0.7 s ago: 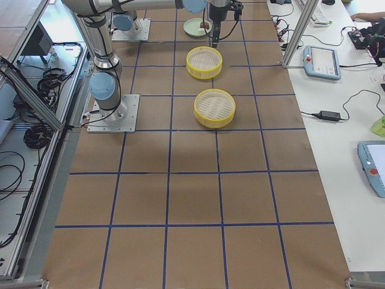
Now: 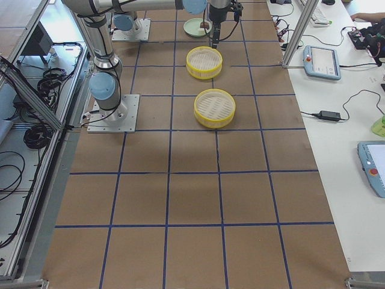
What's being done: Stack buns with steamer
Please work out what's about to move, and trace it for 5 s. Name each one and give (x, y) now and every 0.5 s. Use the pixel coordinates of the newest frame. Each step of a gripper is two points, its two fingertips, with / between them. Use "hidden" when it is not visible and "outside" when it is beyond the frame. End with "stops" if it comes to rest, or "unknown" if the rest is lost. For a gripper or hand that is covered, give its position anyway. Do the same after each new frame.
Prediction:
yellow steamer tray: (214, 108) (214, 108) (214, 108) (214, 108) (214, 108) (215, 108) (216, 105) (217, 100) (218, 94) (218, 78) (216, 63)
robot's left gripper: outside (205, 9)/(203, 17) (201, 21)/(201, 29) (200, 24)/(200, 31) (198, 27)/(198, 32) (199, 28)/(199, 29) (202, 29)/(202, 30) (199, 43)/(199, 43) (202, 47)/(203, 53) (211, 24)/(210, 31) (206, 18)/(204, 25)
robot's right gripper: (214, 35)/(214, 48) (213, 48)/(213, 61) (212, 87)/(213, 101) (218, 113)/(219, 125) (218, 118)/(219, 129) (218, 124)/(218, 125) (219, 121)/(219, 122) (221, 110)/(221, 111) (220, 108)/(220, 109) (221, 92)/(221, 93) (217, 67)/(217, 68)

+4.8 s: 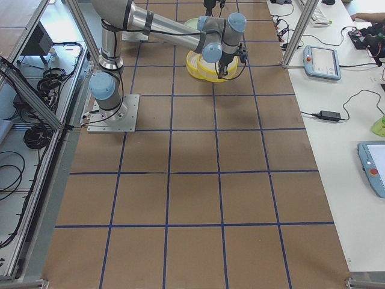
yellow steamer tray: (218, 64) (213, 61) (209, 57) (206, 55) stops
robot's left gripper: (208, 20)/(206, 27) (203, 19)/(202, 26) (200, 22)/(199, 27) (204, 18)/(204, 19) (204, 11)/(204, 11) (205, 11)/(205, 11) (206, 17)/(206, 18) (204, 28)/(204, 29) (204, 30)/(205, 36) (209, 7)/(207, 15) outside
robot's right gripper: (219, 77)/(219, 78) (213, 63)/(213, 64) (209, 65)/(209, 66) (207, 66)/(207, 67) (207, 66)/(207, 67) (206, 65)/(206, 68) (210, 57)/(211, 66) (208, 41)/(207, 53) (204, 41)/(204, 52) (204, 40)/(204, 52) (207, 37)/(208, 49)

